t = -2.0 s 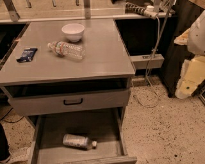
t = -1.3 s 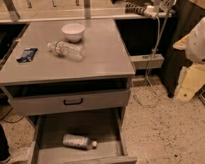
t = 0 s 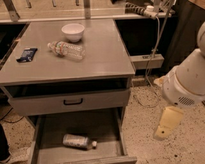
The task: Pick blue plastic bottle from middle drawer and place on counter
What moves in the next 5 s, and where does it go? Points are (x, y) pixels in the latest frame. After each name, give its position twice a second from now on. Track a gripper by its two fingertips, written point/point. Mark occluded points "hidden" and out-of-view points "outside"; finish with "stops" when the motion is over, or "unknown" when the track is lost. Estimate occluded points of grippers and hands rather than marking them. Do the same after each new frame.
robot gripper with yellow fingers: (158, 138)/(155, 82) (141, 154)/(141, 99) (132, 157)/(134, 105) (126, 155)/(129, 107) (116, 153)/(120, 111) (111, 156)/(118, 114) (104, 160)/(115, 121) (104, 162)/(114, 124) (102, 163)/(112, 129) (97, 163)/(108, 129) (93, 163)/(103, 128)

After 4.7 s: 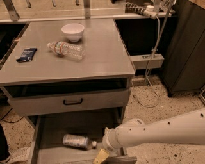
robot gripper with yellow fingers: (95, 163)/(106, 128) (91, 162)/(101, 128) (88, 161)/(97, 127) (85, 158)/(94, 125) (82, 156)/(91, 124) (81, 154)/(90, 123) (80, 154)/(91, 124) (78, 155)/(90, 125) (76, 156)/(88, 126) (75, 158)/(87, 128) (76, 159)/(88, 129)

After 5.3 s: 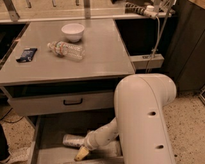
blue plastic bottle with white label: (79, 142) (78, 142) (78, 143) (78, 142) (78, 140) (78, 137) (79, 135) (84, 137) (91, 140) (97, 141) (103, 137)
robot gripper with yellow fingers: (76, 160)/(88, 131) (78, 154)/(86, 135) (78, 151)/(85, 137) (78, 151)/(85, 137) (78, 148)/(85, 135) (78, 145)/(85, 131) (78, 143)/(85, 129) (83, 145)/(91, 131) (90, 149)/(98, 135) (96, 150)/(105, 136) (101, 147)/(111, 133)

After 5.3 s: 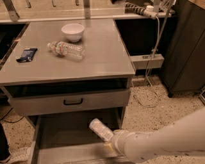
blue plastic bottle with white label: (107, 135) (111, 133) (115, 131) (119, 129) (122, 127) (123, 125) (126, 124) (130, 119) (134, 118) (135, 115) (132, 104)
robot gripper with yellow fingers: (105, 144)/(114, 131) (108, 143)/(120, 130) (113, 142)/(125, 128) (117, 140)/(129, 127) (119, 138)/(132, 123) (120, 137)/(133, 121) (123, 136)/(137, 119) (127, 132)/(142, 114) (131, 131)/(146, 113) (132, 128)/(148, 110) (129, 119)/(145, 99)

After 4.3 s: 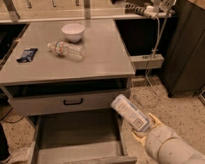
blue plastic bottle with white label: (136, 118) (133, 108) (130, 97) (127, 90) (127, 87) (122, 73) (120, 70) (112, 62) (106, 56) (105, 53) (105, 50)
robot gripper with yellow fingers: (133, 132)/(149, 114) (130, 122)/(146, 103) (127, 112)/(143, 92) (125, 105)/(141, 83) (125, 102)/(140, 81) (120, 88)/(135, 68) (117, 84)/(131, 64) (111, 76)/(123, 56) (106, 70)/(117, 50) (106, 66)/(116, 48) (106, 63)/(115, 46)

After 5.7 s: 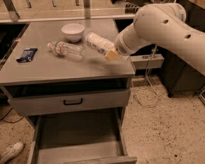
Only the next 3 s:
blue plastic bottle with white label: (105, 47) (105, 48) (104, 50) (104, 51) (104, 53) stops
robot gripper with yellow fingers: (105, 58)/(114, 44) (105, 59)/(113, 45) (105, 60)/(112, 46) (105, 61)/(112, 47) (105, 62)/(112, 49) stops

